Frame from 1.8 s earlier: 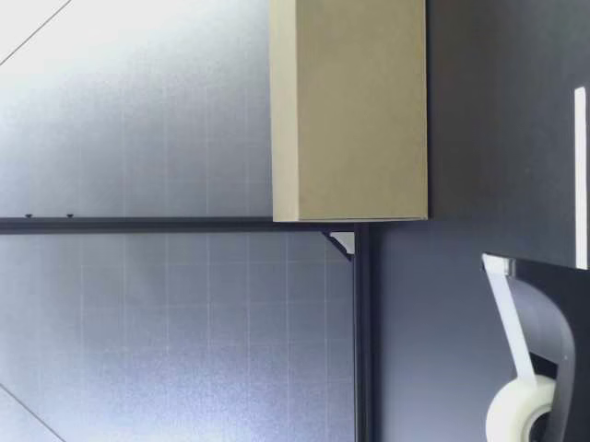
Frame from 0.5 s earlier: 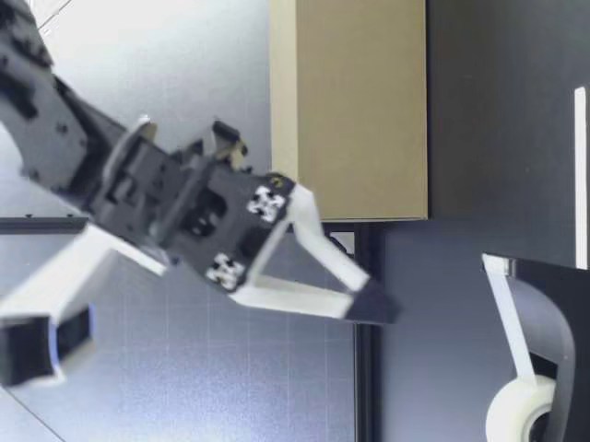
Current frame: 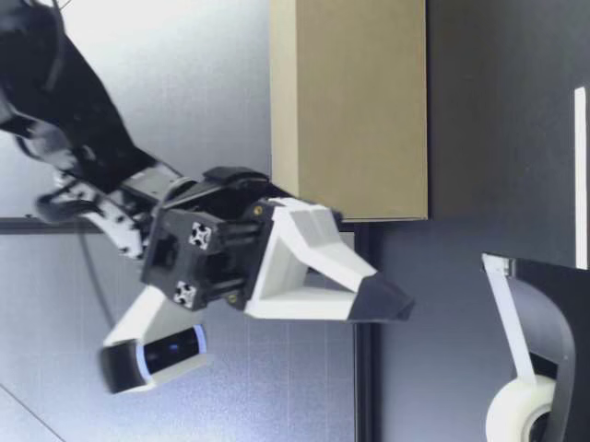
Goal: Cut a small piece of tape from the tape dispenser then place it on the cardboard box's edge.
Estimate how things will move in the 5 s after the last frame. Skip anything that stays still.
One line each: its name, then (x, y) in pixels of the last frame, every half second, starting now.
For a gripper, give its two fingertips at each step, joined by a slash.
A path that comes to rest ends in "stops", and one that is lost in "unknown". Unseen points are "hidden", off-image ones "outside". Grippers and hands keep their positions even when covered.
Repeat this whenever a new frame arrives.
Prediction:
piece of translucent white tape: (505, 300) (505, 300) (505, 300) (495, 299) (485, 297) (475, 296) (473, 238) (492, 220) (530, 204) (430, 189) (252, 201)
left gripper: (409, 311)/(413, 303) (463, 323)/(476, 314) (486, 317)/(498, 312) (484, 318)/(492, 314) (482, 319)/(487, 315) (480, 320)/(481, 317) (479, 259)/(481, 257) (501, 234)/(503, 232) (540, 218)/(542, 215) (434, 206)/(435, 203) (250, 220)/(253, 217)

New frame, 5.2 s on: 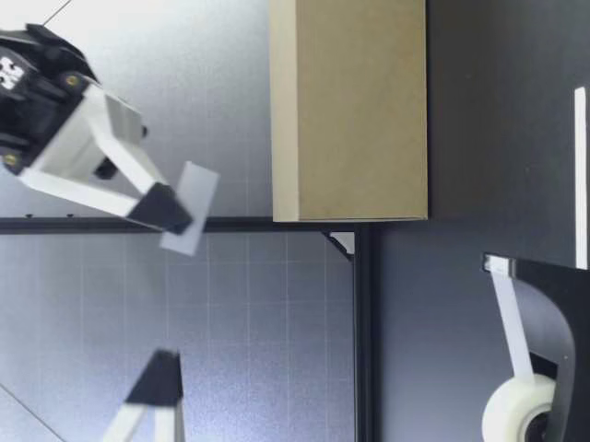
piece of translucent white tape: (190, 208) (166, 207) (155, 211) (155, 214) (157, 217) (158, 221) (176, 221) (204, 220) (254, 219) (281, 216) (291, 215)
left gripper: (186, 227)/(189, 224) (162, 225)/(164, 222) (150, 234)/(153, 231) (151, 236)/(154, 234) (151, 236)/(155, 225) (149, 236)/(154, 213) (149, 213)/(152, 193) (150, 176)/(150, 167) (183, 172)/(182, 169) (232, 196)/(231, 193) (271, 207)/(269, 204)
right gripper: (164, 351)/(173, 353) (135, 290)/(154, 290) (137, 253)/(157, 256) (140, 246)/(150, 248) (140, 245)/(147, 247) (139, 244)/(146, 245) (158, 241)/(165, 242) (190, 236)/(196, 238) (242, 233)/(248, 234) (272, 228)/(278, 230) (287, 228)/(292, 229)

